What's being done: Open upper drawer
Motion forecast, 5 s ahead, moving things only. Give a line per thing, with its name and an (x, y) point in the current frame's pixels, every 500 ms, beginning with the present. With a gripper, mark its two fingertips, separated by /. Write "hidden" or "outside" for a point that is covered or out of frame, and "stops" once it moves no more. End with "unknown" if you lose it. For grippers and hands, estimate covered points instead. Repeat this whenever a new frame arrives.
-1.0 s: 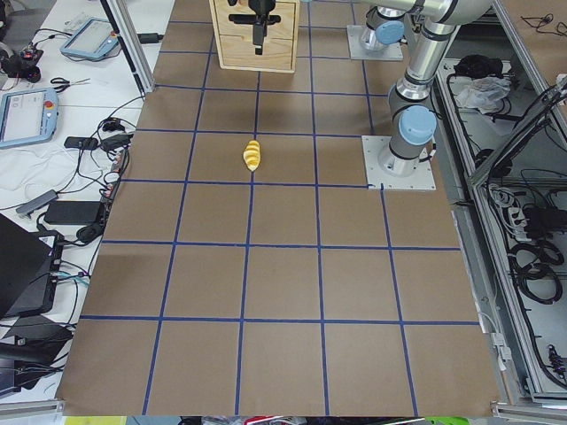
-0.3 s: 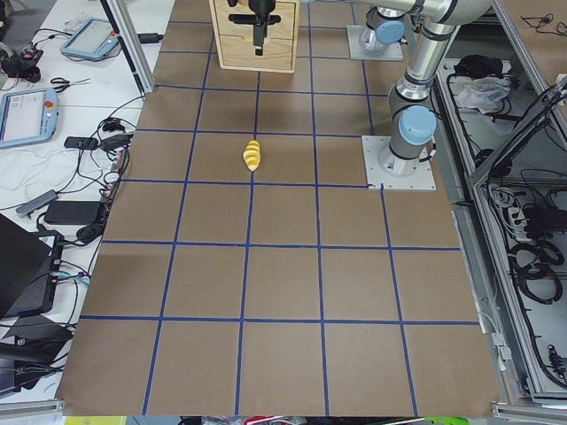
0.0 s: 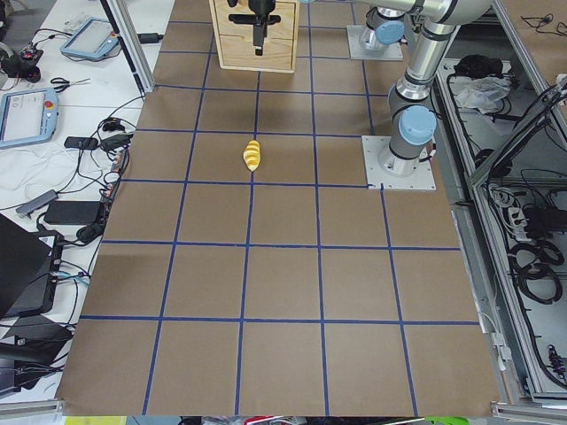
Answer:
black robot gripper: (259, 55)/(259, 50) (256, 56)/(257, 50) (245, 55)/(246, 50) (230, 54)/(231, 50) (232, 51)/(233, 46) (237, 47)/(238, 42) (243, 42)/(244, 38) (247, 40)/(248, 36) (249, 42)/(250, 39) (245, 46)/(246, 42) (241, 50)/(241, 46)

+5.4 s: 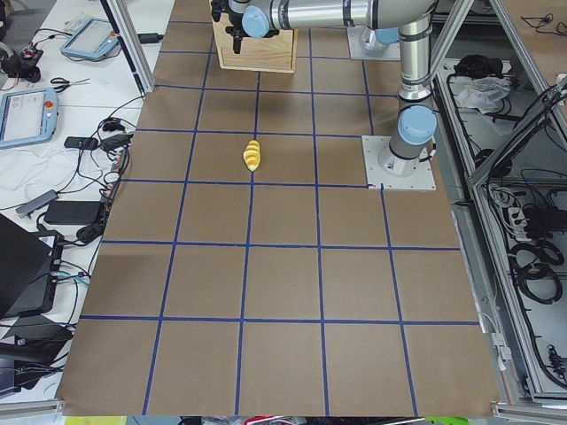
black robot gripper: (237, 53)/(237, 49) (233, 60)/(234, 56) (236, 61)/(237, 56) (239, 60)/(240, 56) (242, 60)/(242, 56) (242, 59)/(242, 54) (243, 59)/(243, 53) (248, 59)/(248, 54) (255, 60)/(255, 55) (257, 59)/(257, 54) (259, 57)/(259, 52)

